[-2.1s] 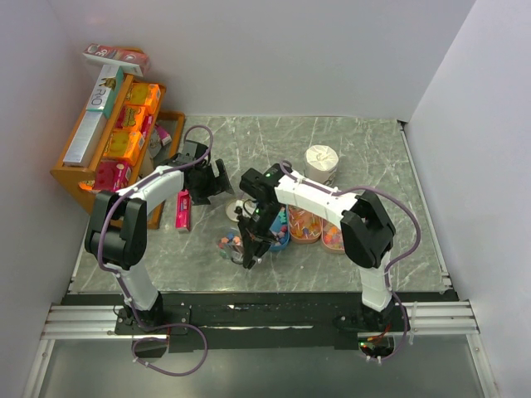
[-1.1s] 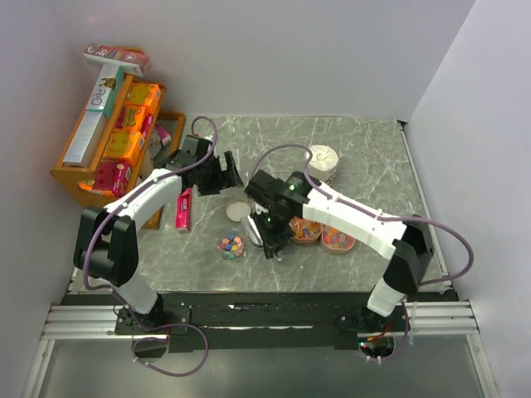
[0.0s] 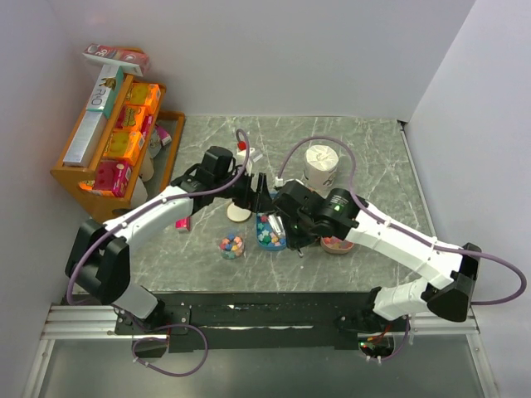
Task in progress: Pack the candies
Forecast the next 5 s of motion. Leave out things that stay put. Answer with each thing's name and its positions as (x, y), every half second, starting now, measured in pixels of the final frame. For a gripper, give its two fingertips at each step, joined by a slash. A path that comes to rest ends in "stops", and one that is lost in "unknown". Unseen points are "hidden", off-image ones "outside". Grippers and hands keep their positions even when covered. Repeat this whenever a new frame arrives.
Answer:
metal scoop: (277, 226) (288, 226) (295, 220) (308, 235) (309, 234) (308, 232) (307, 230) (306, 227) (307, 226) (307, 224) (302, 222)
robot's left gripper: (260, 202)/(276, 208) (268, 209)/(282, 214) (271, 206)/(290, 212) (250, 185)/(276, 189) (241, 185)/(267, 188) (235, 184)/(261, 185) stops
robot's right gripper: (289, 244)/(290, 244) (300, 242)/(301, 242) (306, 234)/(307, 234) (315, 243)/(315, 243) (313, 235)/(313, 235) (310, 237)/(311, 237) (306, 230)/(307, 230) (306, 232)/(307, 232) (306, 227)/(307, 227) (311, 231)/(312, 231) (312, 236)/(313, 236)

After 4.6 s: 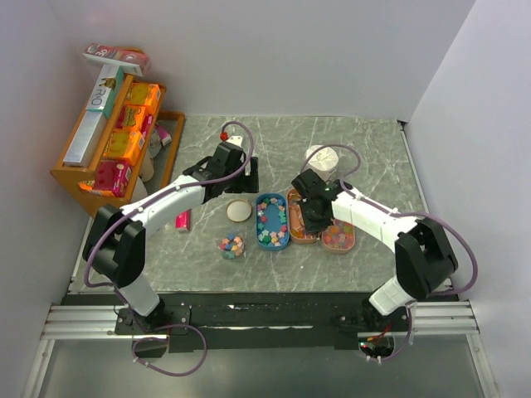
metal scoop: (307, 224) (300, 222) (291, 224) (278, 232) (262, 243) (245, 255) (237, 254) stops
robot's left gripper: (231, 185)/(257, 186) (233, 187)/(258, 187) (228, 189)/(254, 186) (208, 198)/(231, 188) (197, 208)/(220, 195) (198, 212)/(220, 201) (197, 215)/(219, 203) (195, 216)/(218, 204) (195, 216)/(218, 204) (196, 214)/(219, 202) (195, 210)/(218, 198)
robot's right gripper: (312, 232)/(313, 232) (311, 235)/(312, 235) (305, 232)/(306, 232) (289, 235)/(289, 235) (259, 254)/(259, 253) (261, 268)/(262, 268) (257, 268)/(258, 268) (256, 269)/(257, 268) (253, 267)/(254, 267) stops

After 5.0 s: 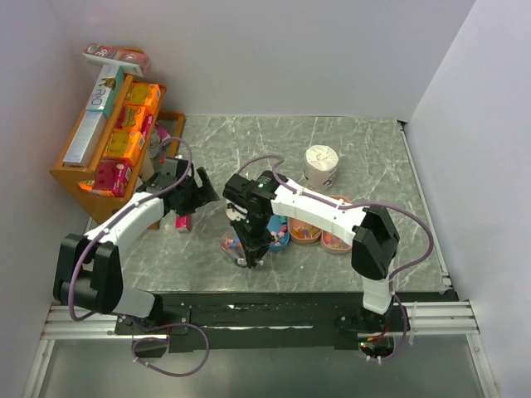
metal scoop: (238, 255) (250, 229) (263, 214) (280, 208) (286, 202) (296, 213) (309, 231) (308, 229) (308, 225) stops
robot's left gripper: (195, 210)/(218, 198) (212, 207)/(234, 199) (244, 196)/(265, 197) (257, 193)/(278, 195) (253, 207)/(277, 210) (241, 192)/(266, 194) (229, 193)/(256, 194) stops
robot's right gripper: (251, 266)/(251, 265) (264, 246)/(265, 245) (275, 226)/(276, 226) (291, 218)/(291, 218) (295, 212)/(296, 212) (315, 229)/(316, 229) (312, 234)/(312, 234) (312, 233)/(313, 233) (312, 228)/(313, 228) stops

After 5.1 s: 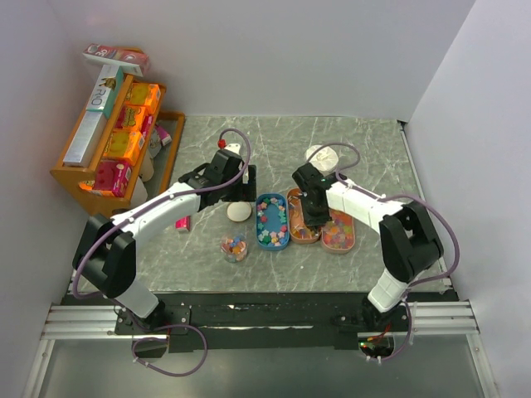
metal scoop: (309, 222) (313, 219) (311, 216) (293, 220) (264, 233) (247, 247) (243, 252) (238, 251) (240, 251) (248, 247) (267, 226)
robot's left gripper: (229, 194)/(255, 194) (229, 194)/(255, 194) (229, 194)/(255, 194) (220, 194)/(246, 189) (213, 197)/(238, 189) (211, 198)/(236, 190) (211, 198)/(236, 190) (209, 200)/(233, 192) (208, 201)/(232, 193) (208, 202)/(233, 193) (213, 198)/(237, 190)
robot's right gripper: (313, 228)/(314, 228) (319, 231)/(319, 231) (317, 230)/(318, 230) (302, 237)/(303, 236) (274, 251)/(275, 250) (262, 259)/(262, 259) (259, 264)/(260, 264) (253, 259)/(254, 259) (256, 261)/(257, 261) (267, 258)/(268, 258) (282, 238)/(283, 237)

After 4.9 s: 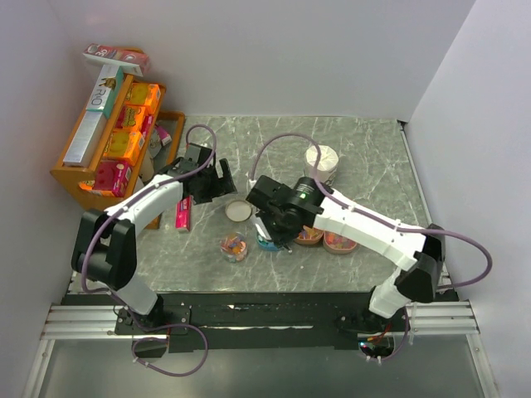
metal scoop: (263, 230) (277, 217) (285, 212) (284, 211) (288, 214) (292, 218) (298, 207) (329, 215) (337, 232) stops
robot's left gripper: (212, 200)/(236, 191) (221, 190)/(245, 184) (248, 191)/(270, 191) (256, 193)/(276, 194) (262, 199)/(281, 200) (267, 201)/(285, 203) (267, 212)/(286, 215) (259, 209)/(281, 212) (252, 195)/(276, 198) (248, 194)/(273, 197) (247, 193)/(271, 197)
robot's right gripper: (280, 242)/(280, 242) (291, 231)/(292, 231) (300, 229)/(301, 229) (297, 227)/(297, 227) (299, 230)/(300, 230) (304, 231)/(305, 231) (308, 223)/(309, 223) (339, 233)/(340, 233) (344, 241)/(345, 241) stops

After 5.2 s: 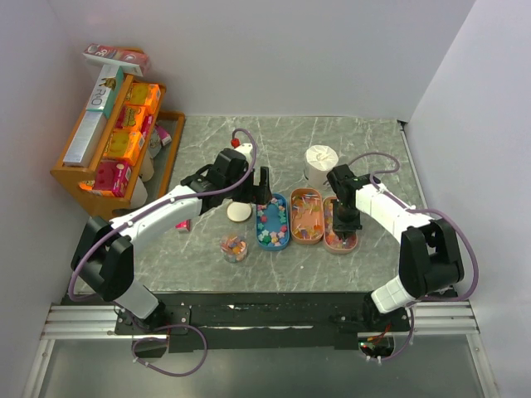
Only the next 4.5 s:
metal scoop: (339, 234) (339, 232) (339, 231) (338, 228) (337, 226) (327, 223) (293, 228) (254, 246) (237, 256) (238, 256)
robot's left gripper: (246, 193)/(271, 197) (245, 194)/(270, 198) (244, 194)/(269, 198) (244, 195)/(269, 199) (245, 196)/(269, 199) (236, 195)/(261, 196) (201, 197)/(226, 189) (200, 207)/(225, 198) stops
robot's right gripper: (342, 237)/(343, 237) (341, 235)/(342, 235) (343, 237)/(343, 237) (341, 239)/(341, 239) (340, 239)/(340, 239) (328, 238)/(328, 238) (299, 243)/(300, 243) (264, 264)/(264, 264) (253, 272)/(254, 271) (251, 267)/(252, 266)

